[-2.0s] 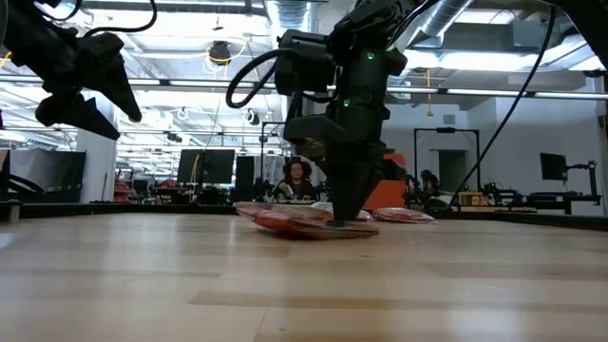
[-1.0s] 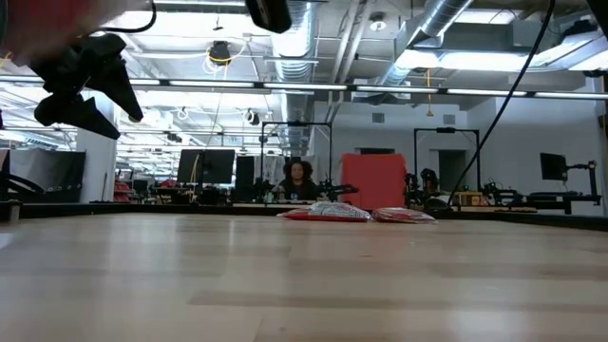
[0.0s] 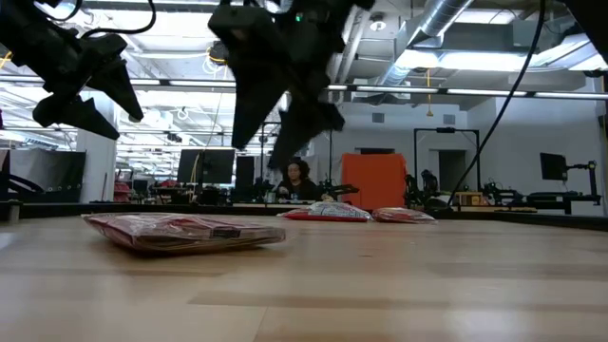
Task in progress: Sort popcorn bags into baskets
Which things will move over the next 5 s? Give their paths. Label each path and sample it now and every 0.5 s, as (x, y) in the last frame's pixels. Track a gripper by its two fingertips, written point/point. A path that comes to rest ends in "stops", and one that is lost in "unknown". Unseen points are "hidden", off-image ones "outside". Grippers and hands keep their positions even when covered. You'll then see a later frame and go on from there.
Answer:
red popcorn bag: (184, 233) (184, 233) (185, 233) (180, 229) (189, 198) (188, 175) (194, 227) (194, 227) (194, 227) (199, 227) (204, 226)
robot's left gripper: (122, 136)/(142, 116) (122, 136)/(143, 116) (122, 136)/(144, 116) (122, 137)/(143, 117) (122, 137)/(143, 117) (121, 137)/(143, 117) (135, 128)/(151, 101) (121, 191)/(143, 166) (118, 227)/(150, 196) (127, 251)/(162, 216) (149, 242)/(150, 242)
robot's right gripper: (234, 149)/(270, 169) (219, 184)/(263, 205) (214, 221)/(261, 234) (239, 244)/(251, 246) (233, 170)/(233, 170) (225, 117)/(225, 117) (224, 116)/(225, 117) (323, 146)/(341, 158) (314, 146)/(344, 159) (297, 180)/(328, 188) (283, 187)/(305, 193)

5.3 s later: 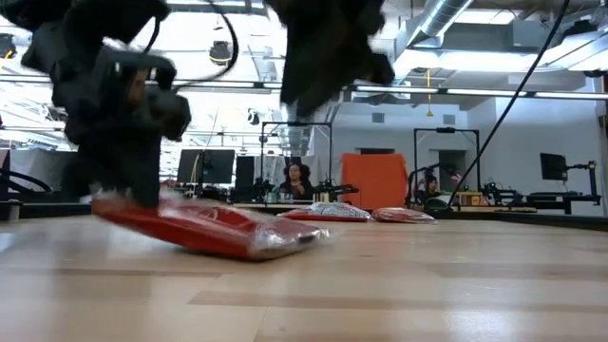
red popcorn bag: (208, 226) (193, 179) (187, 166) (184, 163) (180, 164) (156, 146) (140, 84) hidden hidden hidden (9, 24)
robot's left gripper: (155, 205)/(155, 205) (173, 112)/(173, 112) (176, 91)/(176, 91) (175, 87)/(175, 87) (181, 87)/(181, 87) (184, 84)/(184, 81) (148, 15)/outside outside outside outside outside
robot's right gripper: (283, 109)/(299, 122) (261, 78)/(291, 110) (229, 89)/(257, 114) (195, 97)/(219, 131) (196, 105)/(207, 125) (201, 105)/(202, 106) outside outside outside outside outside

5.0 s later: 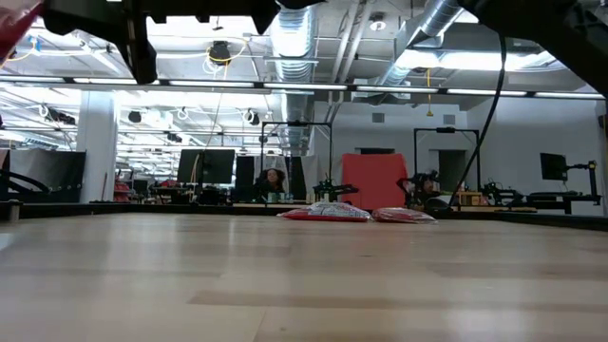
red popcorn bag: (9, 24) hidden hidden hidden hidden hidden hidden (12, 112) (17, 114) (3, 110) hidden
robot's left gripper: outside (124, 4)/outside (124, 5)/outside (114, 18)/(114, 5) outside outside outside outside outside outside outside
robot's right gripper: outside outside outside/(35, 12) (68, 7)/(69, 9) outside outside outside outside outside outside (308, 32)/(312, 40)

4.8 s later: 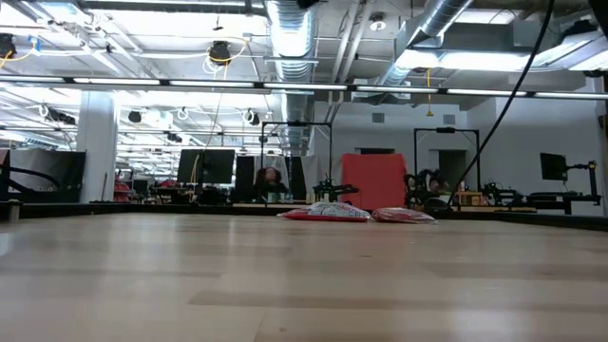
red popcorn bag: (404, 216) (404, 216) (404, 216) (397, 216) (371, 217) (376, 220) (376, 220) (378, 220) (387, 220) (390, 220) (393, 220)
red and white popcorn bag: (326, 212) (326, 212) (326, 212) (320, 212) (296, 212) (289, 212) stops
robot's left gripper: outside outside (179, 5)/outside (277, 79)/(287, 64) (295, 141)/(305, 123) (316, 146)/(330, 129) (308, 176)/(324, 159) (339, 205)/(349, 194) (334, 231)/(337, 229) (364, 190)/(364, 190) (356, 233)/(356, 233)
robot's right gripper: (299, 3)/(301, 9) (347, 55)/(352, 62) (401, 123)/(413, 127) (405, 196)/(422, 198) (373, 223)/(387, 228) (379, 151)/(390, 160) (409, 178)/(422, 188) (403, 204)/(417, 215) (396, 199)/(408, 210) (393, 191)/(405, 202) (402, 200)/(417, 212)

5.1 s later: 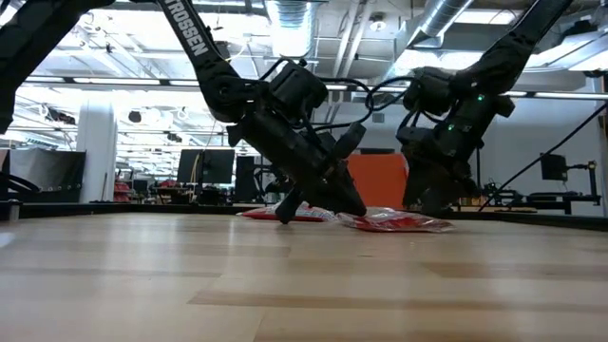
red popcorn bag: (393, 220) (388, 218) (382, 215) (285, 145) (127, 30) (70, 39) (39, 78) (8, 118) (2, 126) stops
robot's left gripper: (353, 236)/(353, 236) (351, 239)/(351, 239) (354, 215)/(354, 215) (284, 31)/(284, 31) outside outside outside outside (150, 16)/(150, 16) (245, 77)/(249, 73) (276, 181)/(284, 177)
robot's right gripper: (401, 206)/(418, 219) (377, 213)/(394, 231) (383, 219)/(385, 221) (317, 148)/(318, 149) (146, 24)/(147, 27) outside outside outside (108, 16)/(124, 48) (319, 49)/(324, 55) (357, 71)/(361, 76)

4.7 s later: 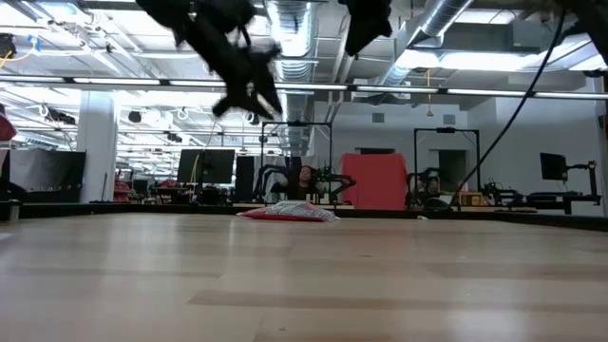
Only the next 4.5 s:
red and white popcorn bag: (289, 212) (289, 212) (289, 212) (293, 210) (292, 211) (296, 213) (299, 214) stops
robot's left gripper: (276, 115)/(282, 109) (279, 185)/(284, 183) (276, 193)/(276, 193) (275, 225)/(275, 225) (256, 248)/(256, 248) (259, 253)/(259, 253) (256, 259)/(256, 259) (255, 260)/(255, 260) (250, 264)/(250, 264) (234, 263)/(234, 263)
robot's right gripper: (344, 53)/(348, 57) (359, 90)/(363, 95) (357, 135)/(360, 140) (359, 137)/(362, 142) (347, 149)/(349, 160) (309, 159)/(315, 165) (315, 190)/(318, 199) (309, 201)/(311, 209) (322, 183)/(326, 195) (318, 181)/(322, 194)

